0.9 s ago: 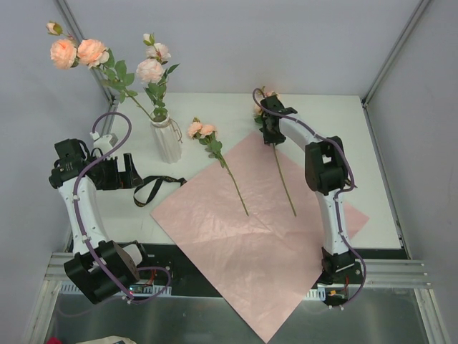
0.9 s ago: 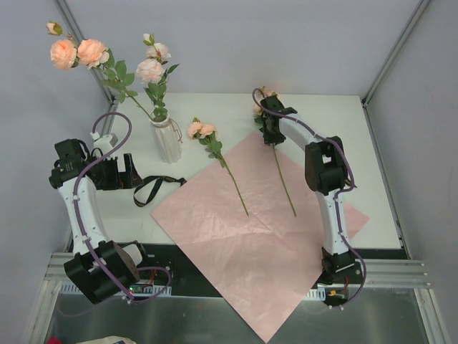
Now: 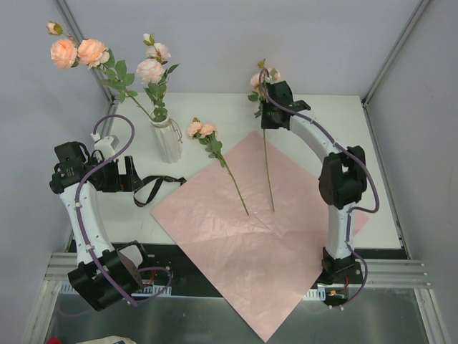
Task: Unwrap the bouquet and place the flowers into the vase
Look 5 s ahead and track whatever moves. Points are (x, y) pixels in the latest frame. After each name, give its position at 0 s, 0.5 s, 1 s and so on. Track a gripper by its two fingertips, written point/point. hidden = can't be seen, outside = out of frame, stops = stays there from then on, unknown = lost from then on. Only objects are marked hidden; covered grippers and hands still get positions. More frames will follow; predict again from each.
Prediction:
peach rose stem with two large blooms: (265, 117) (200, 50) (179, 37) (170, 37) (161, 53) (148, 79) (142, 99) (139, 100) stops
peach rose stem with green leaves: (218, 154) (218, 154) (218, 154) (218, 154) (218, 154) (218, 154) (218, 154) (218, 154) (218, 154) (217, 154) (216, 139)
robot's right gripper: (263, 126)/(263, 126) (191, 76)/(191, 76) (168, 40)/(168, 40) (165, 54)/(166, 54) (159, 77)/(159, 77) (153, 121)/(165, 107) (201, 123)/(219, 113) (221, 153)/(235, 147) (225, 160)/(236, 155) (222, 164)/(228, 160) (224, 157)/(224, 157)

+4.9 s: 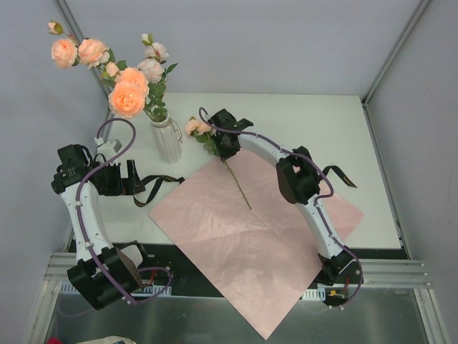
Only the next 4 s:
peach rose stem with two large blooms: (138, 101) (138, 101) (138, 101) (138, 101) (138, 101) (133, 99) (127, 96) stops
peach rose stem with green leaves: (216, 150) (216, 61) (172, 41) (161, 52) (160, 67) (161, 85) (162, 99) (167, 98) (170, 97)
robot's right gripper: (224, 159)/(224, 158) (217, 82)/(217, 82) (166, 47)/(166, 47) (160, 53)/(160, 53) (161, 78)/(161, 78) (151, 115)/(158, 109) (177, 124)/(196, 110) (218, 139)/(241, 129) (239, 154)/(263, 143)

